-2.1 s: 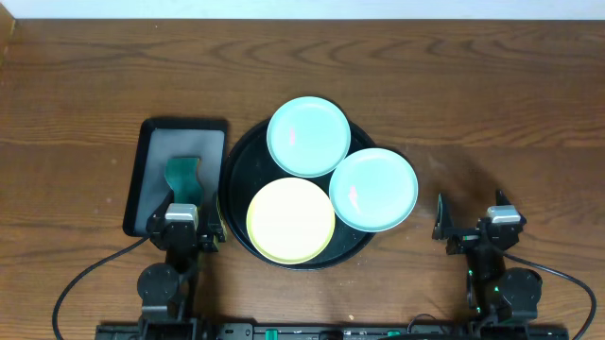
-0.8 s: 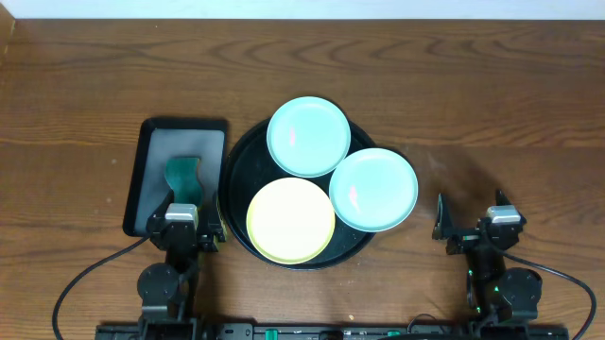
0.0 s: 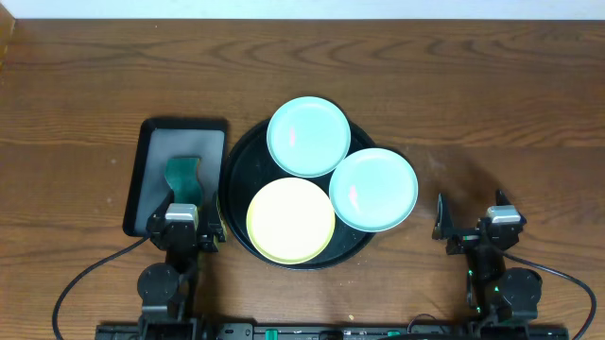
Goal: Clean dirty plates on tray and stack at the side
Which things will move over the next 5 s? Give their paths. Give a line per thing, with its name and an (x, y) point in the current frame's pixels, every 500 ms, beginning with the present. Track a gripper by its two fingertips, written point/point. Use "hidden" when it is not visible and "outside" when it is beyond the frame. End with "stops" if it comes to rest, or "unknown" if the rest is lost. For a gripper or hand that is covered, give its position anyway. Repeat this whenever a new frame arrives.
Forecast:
robot's left gripper: (174, 192)/(214, 194) (174, 192)/(214, 194) (178, 192)/(217, 193) (171, 193)/(211, 193) (148, 161)/(203, 156) (162, 154)/(203, 150) (135, 178)/(166, 168) (141, 177)/(175, 166) (159, 168)/(196, 162) (149, 162)/(189, 155) (130, 160)/(170, 149)
robot's right gripper: (442, 195)/(495, 192) (442, 195)/(495, 192) (441, 195)/(491, 192) (436, 195)/(485, 190) (449, 162)/(502, 160) (428, 151)/(453, 151) (354, 180)/(374, 173) (382, 169)/(407, 165) (413, 177)/(429, 177) (414, 185)/(418, 185) (412, 186)/(417, 186)

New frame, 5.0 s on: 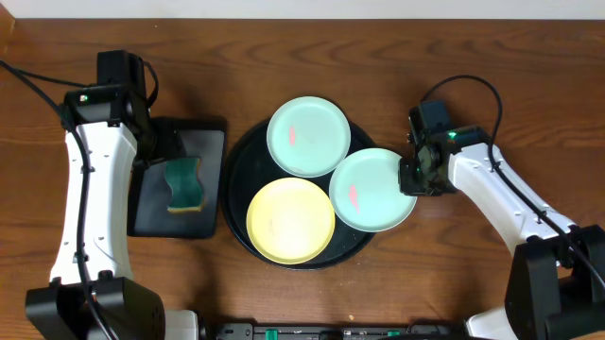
robot's left gripper: (130, 162)/(170, 150) (129, 157)/(173, 147) (133, 168)/(172, 158) (149, 177)/(179, 169) (167, 183)/(191, 176) (163, 183)/(203, 173) (167, 184)/(190, 178) (161, 178)/(188, 170) (165, 190)/(192, 181) (169, 191)/(195, 182) (178, 190)/(189, 186)

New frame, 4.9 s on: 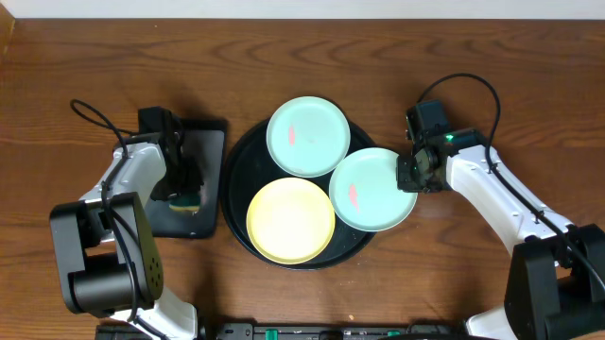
green and yellow sponge: (184, 184) (183, 185) (182, 186) (182, 186) (182, 186) (181, 186) (180, 186) (171, 171) (168, 164) (165, 157) (162, 150)
robot's left gripper: (177, 190)/(191, 186) (172, 189)/(193, 183) (165, 183)/(191, 175) (166, 184)/(192, 176) (170, 185)/(191, 179) (172, 186)/(190, 181) (179, 184)/(181, 184) (161, 160)/(164, 159) (154, 152)/(157, 151) stops

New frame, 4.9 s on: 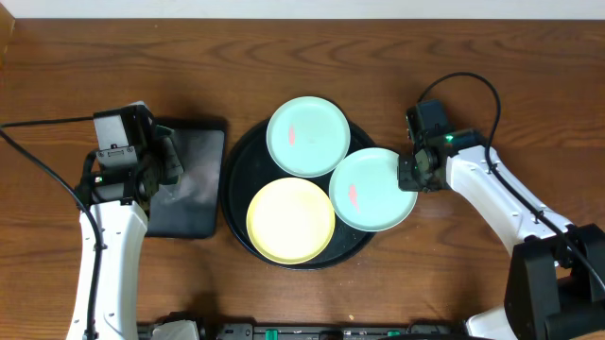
green and yellow sponge: (163, 151) (162, 146) (161, 141) (162, 136) (163, 130) (161, 126) (157, 123) (166, 112) (224, 120) (301, 158) (336, 177)
robot's left gripper: (157, 154)/(160, 153) (155, 145)/(157, 144) (158, 142)/(161, 142) (152, 129)/(154, 128) (156, 129)/(159, 129) (159, 123)/(162, 122) (157, 121)/(159, 121) (163, 112)/(166, 111) (212, 115)/(214, 115) (316, 157)/(318, 157) (340, 175)/(343, 175)

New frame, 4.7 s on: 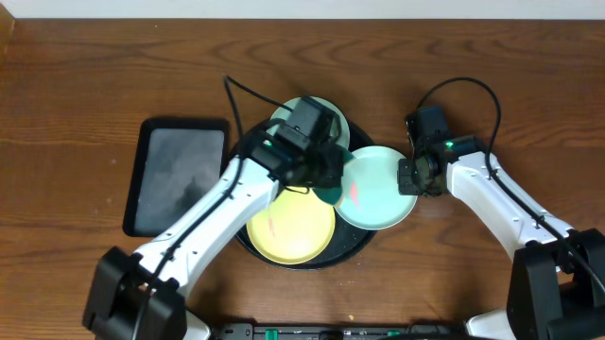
green and yellow sponge: (332, 176) (338, 177) (345, 179) (354, 179) (364, 179) (374, 178) (354, 171) (357, 180) (347, 164) (263, 159) (162, 173)
robot's left gripper: (333, 172)/(335, 172) (348, 168)/(350, 168) (346, 174)/(348, 174) (352, 180)/(354, 180) (373, 184)/(375, 184) (377, 176)/(379, 176) (355, 169)/(357, 169) (363, 180)/(365, 180) (360, 179)/(362, 179) (248, 141)/(250, 140) (153, 171)/(155, 169)

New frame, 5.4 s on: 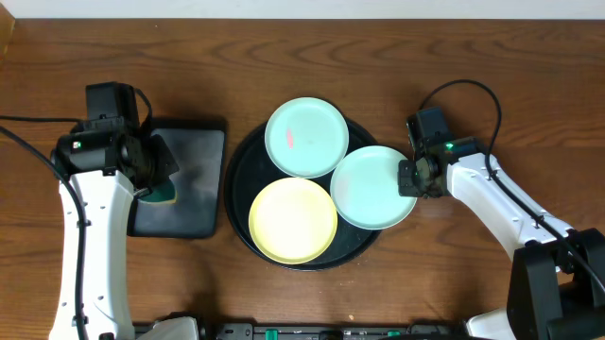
green and yellow sponge: (158, 176) (158, 176) (158, 176) (159, 175) (176, 168) (222, 156) (276, 149) (313, 159) (347, 175) (354, 184) (354, 191)
light green plate: (374, 187) (389, 185) (370, 162) (354, 151) (358, 166) (376, 184) (377, 187) (375, 189) stops
robot's left gripper: (151, 173)/(154, 172) (151, 173)/(154, 172) (151, 173)/(154, 172) (151, 173)/(154, 172) (167, 166)/(170, 164) (227, 148)/(229, 148) (281, 144)/(283, 144) (315, 155)/(317, 156) (349, 170)/(351, 170) (352, 180)/(354, 180) (353, 187)/(355, 188)
robot's right gripper: (415, 185)/(415, 185) (429, 184)/(429, 184) (417, 162)/(417, 162) (390, 153)/(390, 153) (399, 172)/(399, 172) (421, 184)/(421, 184) (420, 188)/(420, 188) (415, 195)/(415, 195) stops

